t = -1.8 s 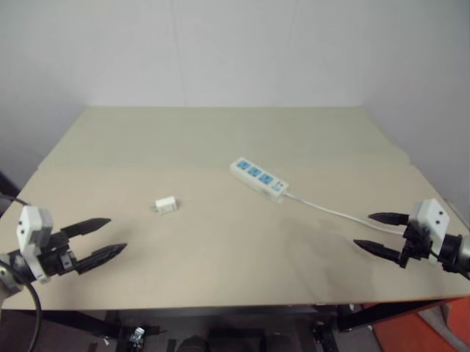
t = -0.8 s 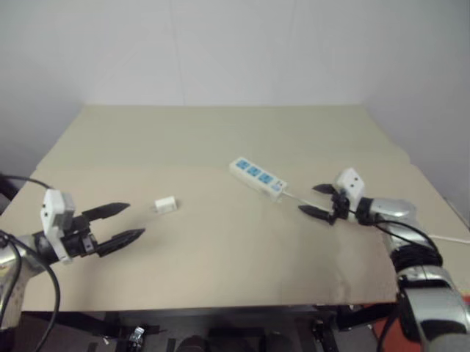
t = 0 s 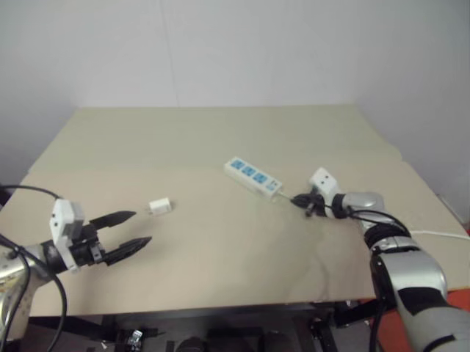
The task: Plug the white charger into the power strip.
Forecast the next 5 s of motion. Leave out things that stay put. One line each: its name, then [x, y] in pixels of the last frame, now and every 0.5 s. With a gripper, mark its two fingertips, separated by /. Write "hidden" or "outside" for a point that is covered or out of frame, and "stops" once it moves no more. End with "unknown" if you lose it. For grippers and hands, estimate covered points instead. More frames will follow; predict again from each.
white power strip with blue sockets: [253, 178] [255, 183] [258, 189] [262, 195] [262, 195] [262, 195] [261, 199] [253, 213] [231, 232] [226, 233] [225, 231]
left gripper: [137, 213]/[153, 237] [138, 215]/[154, 239] [139, 213]/[154, 237] [140, 211]/[155, 235] [140, 210]/[155, 235] [140, 209]/[156, 234] [139, 208]/[156, 233] [137, 203]/[154, 228] [144, 190]/[156, 217] [162, 168]/[163, 195] [159, 178]/[166, 202]
right gripper: [292, 198]/[290, 201] [292, 205]/[290, 208] [299, 202]/[292, 214] [305, 199]/[294, 220] [298, 196]/[282, 214] [292, 197]/[274, 212] [288, 201]/[271, 216] [281, 210]/[269, 231] [259, 217]/[256, 245] [254, 219]/[252, 246] [253, 218]/[250, 244]

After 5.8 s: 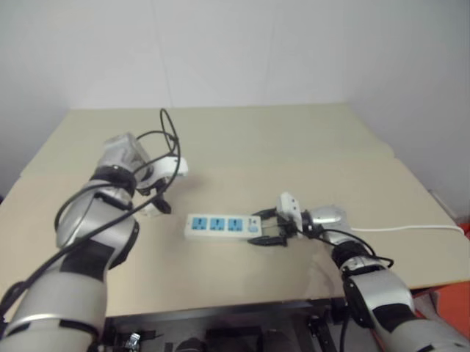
white charger: [153, 208] [153, 208] [157, 194] [177, 154] [198, 207] [214, 211] [222, 218] [228, 224] [231, 225] [235, 226] [235, 229]
left gripper: [156, 194]/[170, 213] [158, 198]/[168, 213] [166, 187]/[170, 198] [188, 142]/[191, 150] [208, 192]/[209, 202] [223, 197]/[224, 207] [231, 204]/[232, 214] [238, 211]/[238, 220] [240, 213]/[241, 222] [244, 214]/[244, 224] [243, 217]/[244, 228]

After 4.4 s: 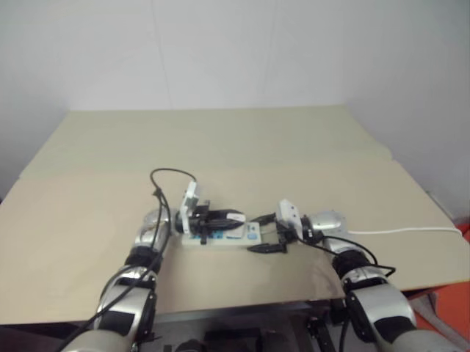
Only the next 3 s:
left gripper: [244, 213]/[245, 223] [243, 217]/[244, 227] [242, 219]/[242, 230] [237, 218]/[238, 232] [232, 217]/[234, 235] [222, 214]/[225, 239] [195, 216]/[194, 245]

